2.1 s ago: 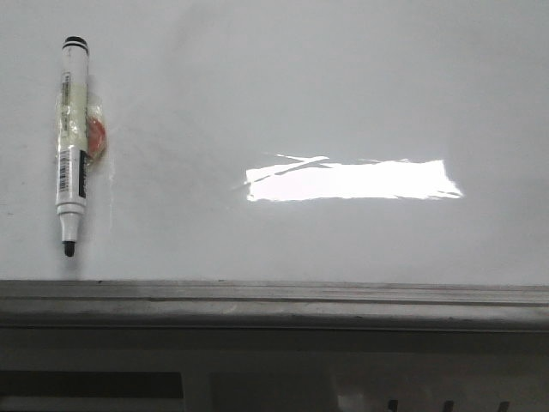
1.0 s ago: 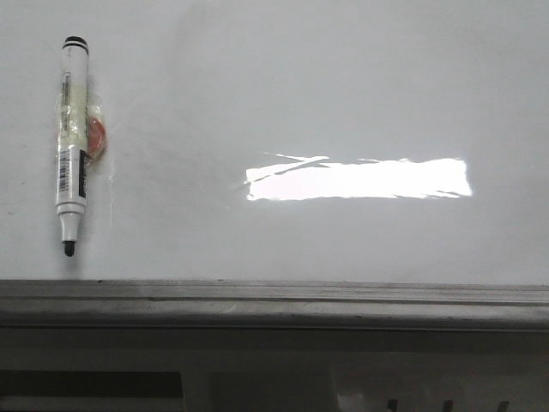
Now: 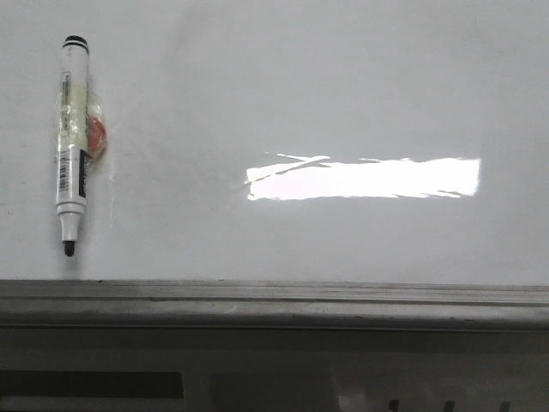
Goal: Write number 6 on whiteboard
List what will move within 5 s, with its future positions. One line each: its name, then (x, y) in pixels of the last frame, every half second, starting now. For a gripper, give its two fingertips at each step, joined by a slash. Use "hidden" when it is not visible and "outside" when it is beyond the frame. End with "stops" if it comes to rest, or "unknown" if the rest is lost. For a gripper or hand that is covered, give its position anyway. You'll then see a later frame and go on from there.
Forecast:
white marker with taped red magnet: (73, 145) (73, 145) (73, 145) (73, 145) (73, 145) (73, 145) (81, 143) (78, 137) (75, 131) (93, 124) (110, 96)
left gripper: outside outside outside outside (47, 121)/(12, 71) (108, 187)/(73, 167) (113, 160)/(93, 150) (97, 168)/(79, 156) (82, 175)/(65, 161) (85, 189)/(65, 165) (99, 172)/(75, 142)

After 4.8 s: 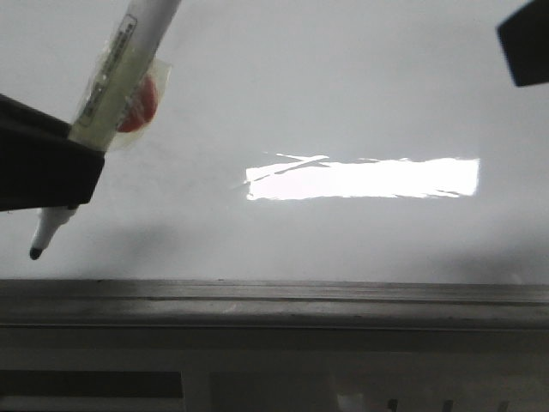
white marker with taped red magnet: (107, 106) (115, 81) (130, 93) (129, 93) (142, 92) (183, 86) (224, 80) (265, 75) (214, 83) (181, 81) (190, 78)
left gripper: (96, 178)/(73, 150) (103, 163)/(79, 130) (121, 173)/(93, 136) (120, 175)/(93, 137) (96, 247)/(75, 170) outside outside outside outside (161, 167)/(120, 124) (177, 148)/(159, 134)
right gripper: (508, 57)/(547, 60) (197, 2)/(262, 9) (142, 2)/(220, 12) (125, 19)/(180, 26) (143, 15)/(194, 22) (186, 14)/(230, 23) (230, 13)/(266, 23) (273, 13)/(302, 24) (217, 16)/(252, 24) (183, 2)/(225, 10) (190, 4)/(230, 12)

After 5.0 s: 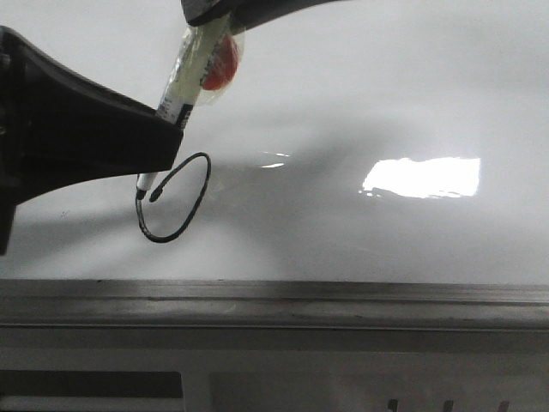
white marker with taped red magnet: (190, 78) (190, 78) (165, 84) (125, 105) (86, 126) (62, 139) stops
left gripper: (177, 148)/(159, 134) (177, 148)/(159, 134) (156, 150)/(137, 137) (122, 163)/(104, 152) (88, 177)/(70, 167) (74, 184)/(51, 180) outside outside outside outside outside

